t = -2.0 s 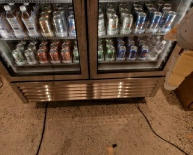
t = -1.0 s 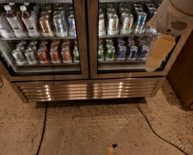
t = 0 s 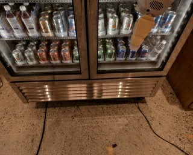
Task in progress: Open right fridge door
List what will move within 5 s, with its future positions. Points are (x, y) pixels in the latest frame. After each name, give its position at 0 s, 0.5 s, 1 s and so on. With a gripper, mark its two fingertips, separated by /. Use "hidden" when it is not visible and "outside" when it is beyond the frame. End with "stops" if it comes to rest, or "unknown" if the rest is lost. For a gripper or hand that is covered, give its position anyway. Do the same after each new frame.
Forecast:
robot gripper: (134, 49)/(132, 45) (130, 46)/(129, 42) (129, 45)/(127, 42) (127, 46)/(125, 43) (124, 48)/(123, 45) (122, 50)/(121, 47) (118, 56)/(117, 54) (116, 58)/(115, 55) (114, 58)/(113, 55) (113, 58)/(112, 55) (110, 55)/(110, 52)

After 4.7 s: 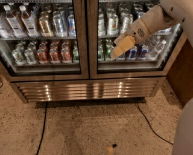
robot gripper: (113, 58)/(112, 55) (109, 53)/(109, 51) (106, 48)/(105, 46) (107, 43)/(107, 40) (112, 26)/(111, 24) (111, 24)/(110, 21) (110, 21)/(109, 19) (102, 19)/(101, 17) (95, 16)/(95, 15) (91, 15)/(92, 14) (87, 14)/(88, 14)

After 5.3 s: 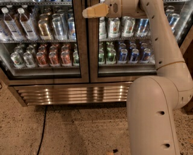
steel-framed glass fridge door: (138, 39) (138, 39) (138, 39) (138, 39) (142, 41) (140, 39) (142, 41) (142, 41) (142, 42) stops
robot gripper: (84, 14)/(85, 14) (93, 15)/(93, 16) (91, 9)/(92, 10) (93, 5)/(93, 6) (94, 3)/(95, 4) (93, 3)/(94, 5) (93, 3)/(94, 4) (92, 3)/(93, 4) (93, 2)/(95, 3) stops

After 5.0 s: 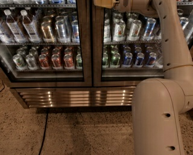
steel-framed glass fridge door: (142, 42) (146, 41) (147, 39) (146, 38) (145, 36) (142, 35) stops
robot gripper: (95, 2)/(96, 3) (96, 2)/(97, 3) (97, 2)/(98, 3) stops

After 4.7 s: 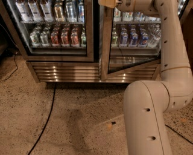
robot gripper: (99, 1)/(100, 2) (97, 2)/(99, 3) (95, 2)/(97, 3) (96, 3)/(97, 4) stops

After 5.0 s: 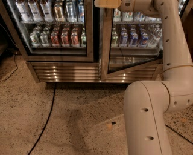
steel-framed glass fridge door: (141, 34) (141, 35) (141, 35) (142, 35) (142, 35) (142, 35) (142, 36) (142, 36) (141, 34) (138, 32) (136, 30)
robot gripper: (96, 3)/(97, 4) (95, 4)/(97, 4) (98, 3)/(100, 4) (105, 2)/(107, 3) (107, 0)/(108, 1) (107, 0)/(108, 1) (107, 0)/(109, 1) (108, 0)/(109, 0) (104, 1)/(106, 1) (100, 3)/(102, 2) (100, 3)/(102, 2)

